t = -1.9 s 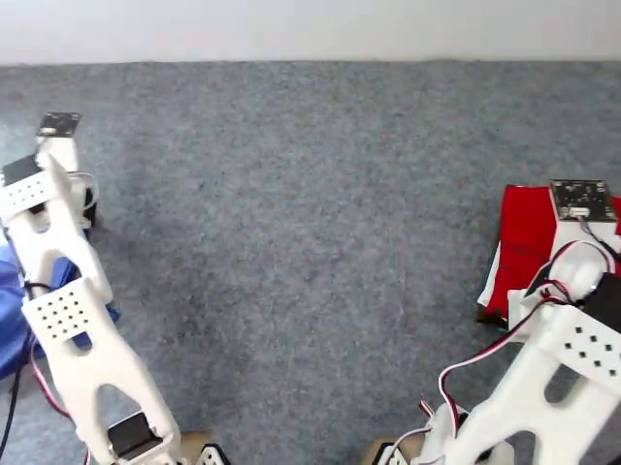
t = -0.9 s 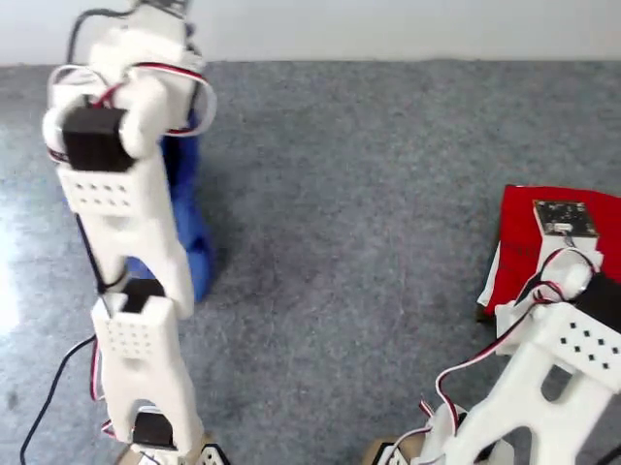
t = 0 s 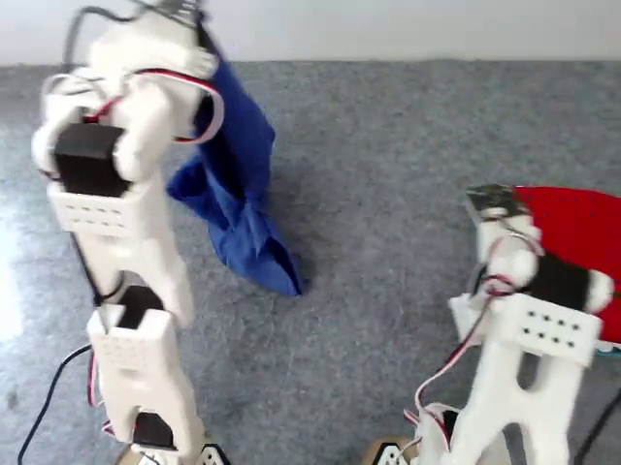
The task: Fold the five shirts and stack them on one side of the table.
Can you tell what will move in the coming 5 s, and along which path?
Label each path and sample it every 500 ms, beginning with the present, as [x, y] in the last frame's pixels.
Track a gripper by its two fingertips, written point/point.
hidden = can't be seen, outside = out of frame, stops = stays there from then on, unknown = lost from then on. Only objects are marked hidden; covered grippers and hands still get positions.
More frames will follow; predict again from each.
blue T-shirt: [233, 179] [190, 189] [180, 211] [180, 211] [182, 212] [184, 211] [199, 201] [232, 172] [254, 140] [289, 161] [321, 218]
left gripper: [194, 48]/[202, 51] [76, 140]/[83, 141] [47, 218]/[53, 219] [47, 218]/[53, 219] [48, 220]/[54, 221] [48, 218]/[55, 219] [52, 213]/[58, 217] [32, 156]/[36, 156] [0, 78]/[2, 75] [0, 101]/[0, 98] [6, 144]/[11, 142]
right gripper: [485, 306]/[494, 305] [354, 292]/[364, 286] [258, 290]/[280, 271] [230, 299]/[254, 280] [247, 284]/[262, 272] [272, 260]/[279, 254] [339, 195]/[345, 189] [417, 96]/[424, 91] [474, 6]/[482, 3] [554, 3]/[563, 3] [614, 33]/[618, 34]

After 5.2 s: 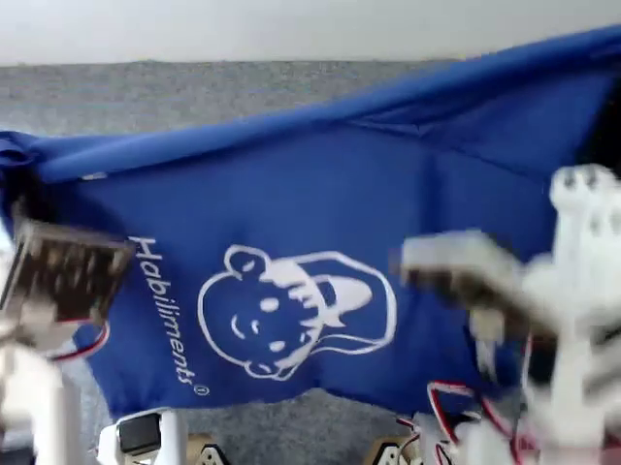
blue T-shirt: [325, 247] [301, 243] [293, 224] [290, 215] [288, 247] [284, 260] [280, 268] [278, 268] stops
left gripper: [10, 158]/[18, 156] [90, 153]/[98, 154] [128, 111]/[135, 115] [146, 115]/[152, 119] [140, 184]/[147, 188] [131, 218]/[139, 221] [120, 241]/[133, 245] [103, 239]/[129, 249] [93, 221]/[128, 237] [128, 264]/[155, 268] [120, 283]/[146, 288]
right gripper: [619, 52]/[619, 53] [469, 82]/[473, 77] [411, 64]/[416, 58] [413, 63]/[418, 56] [411, 163]/[415, 155] [403, 244]/[408, 237] [394, 299]/[405, 285] [385, 308]/[408, 281] [381, 307]/[406, 280] [366, 333]/[392, 307] [371, 331]/[396, 306]

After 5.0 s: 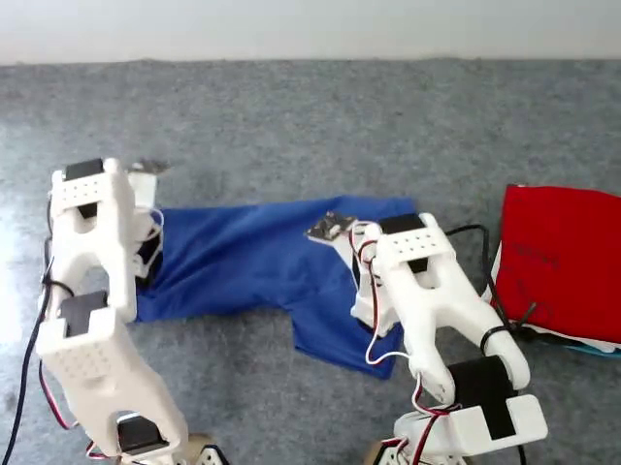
blue T-shirt: [278, 272] [278, 272] [278, 270] [278, 268] [278, 267] [278, 267] [278, 267] [278, 267] [278, 267] [277, 266] [264, 255]
left gripper: [120, 283]/[146, 288] [124, 245]/[147, 247] [133, 227]/[153, 230] [134, 201]/[154, 205] [150, 180]/[172, 185] [280, 231]/[298, 242] [355, 322]/[372, 340] [348, 346]/[363, 366] [334, 355]/[346, 377] [343, 356]/[348, 361] [335, 297]/[341, 303]
right gripper: [371, 331]/[396, 306] [370, 332]/[394, 308] [379, 338]/[400, 315] [381, 326]/[401, 304] [400, 309]/[415, 294] [537, 305]/[546, 305] [563, 316]/[572, 318] stops

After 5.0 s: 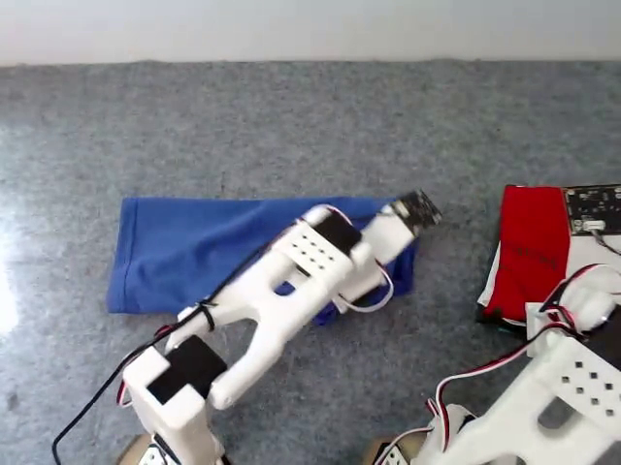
left gripper: [335, 297]/[341, 303] [318, 259]/[324, 264] [297, 227]/[307, 234] [302, 230]/[318, 240] [294, 232]/[313, 243] [269, 235]/[290, 245] [250, 236]/[271, 244] [272, 224]/[293, 233] [276, 235]/[297, 244] [281, 246]/[301, 255] [269, 246]/[287, 253]
right gripper: [563, 316]/[572, 318] [560, 318]/[569, 320] [560, 319]/[569, 321] [560, 319]/[569, 321] [559, 319]/[568, 321] [558, 320]/[567, 321] [558, 320]/[567, 321] [559, 320]/[568, 321] [564, 323]/[572, 324] [569, 326]/[577, 327] [571, 327]/[579, 328]

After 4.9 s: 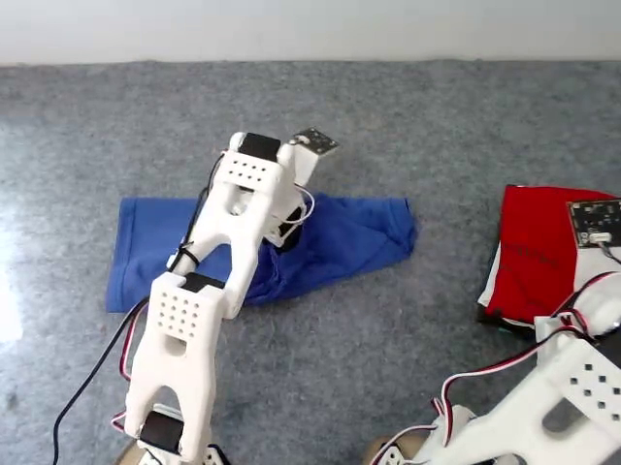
left gripper: [267, 247]/[284, 254] [279, 241]/[300, 251] [271, 235]/[291, 247] [258, 243]/[278, 253] [261, 251]/[282, 259] [267, 255]/[288, 263] [263, 254]/[283, 263] [259, 254]/[279, 263] [265, 253]/[286, 262] [271, 253]/[292, 262] [271, 251]/[291, 259]
right gripper: [571, 327]/[579, 328] [571, 327]/[579, 328] [571, 327]/[579, 328] [571, 327]/[579, 328] [573, 329]/[581, 330] [575, 331]/[584, 332] [577, 334]/[586, 335] stops

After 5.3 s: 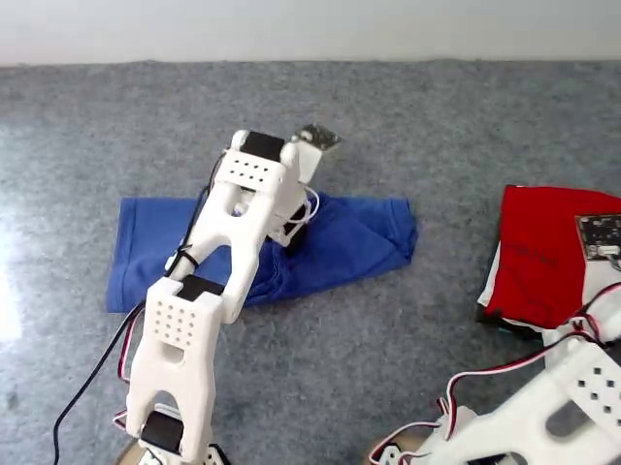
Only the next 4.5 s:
blue T-shirt: [256, 249] [256, 249] [256, 249] [256, 249] [258, 248] [278, 244] [312, 241] [332, 241] [333, 241] [335, 247]
left gripper: [270, 249]/[289, 257] [205, 225]/[238, 230] [120, 245]/[166, 245] [122, 257]/[150, 254] [143, 239]/[152, 239] [207, 210]/[216, 212] [302, 213]/[311, 216] [349, 217]/[362, 224] [307, 206]/[327, 215] [338, 235]/[354, 247]
right gripper: [579, 337]/[588, 338] [579, 337]/[588, 338] [576, 336]/[585, 337] [571, 333]/[579, 334] [571, 333]/[579, 334] [571, 333]/[579, 334] [571, 333]/[579, 334] [571, 333]/[579, 334] [566, 336]/[575, 337] [564, 338]/[572, 339]

